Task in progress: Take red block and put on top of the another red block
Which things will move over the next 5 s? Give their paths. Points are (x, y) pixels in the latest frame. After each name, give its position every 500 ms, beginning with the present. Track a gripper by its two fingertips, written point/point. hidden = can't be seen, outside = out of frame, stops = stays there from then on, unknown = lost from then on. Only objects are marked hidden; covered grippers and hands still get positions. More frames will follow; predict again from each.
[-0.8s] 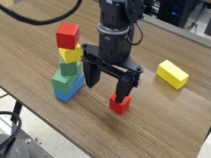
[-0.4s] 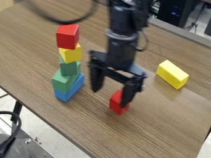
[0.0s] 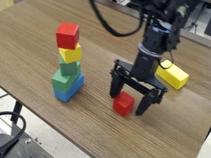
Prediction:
red cube block: (124, 104) (127, 105) (130, 108) (135, 71) (141, 34) (140, 5) (115, 4) (90, 3) (65, 3) (64, 12) (67, 15)
black robot gripper: (113, 97)/(138, 115) (116, 101)/(141, 118) (118, 108)/(136, 119) (123, 72)/(143, 82) (127, 37)/(150, 44) (126, 8)/(151, 13) (100, 7)/(127, 12) (75, 7)/(103, 10) (49, 7)/(79, 8) (50, 17)/(77, 18) (54, 21)/(80, 21)

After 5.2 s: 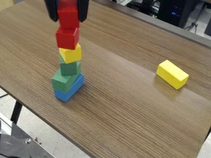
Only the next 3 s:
black robot gripper: (56, 21)/(82, 21) (57, 19)/(83, 19) (57, 23)/(84, 23) (56, 24)/(82, 24) (53, 21)/(83, 20) (50, 17)/(88, 17) outside

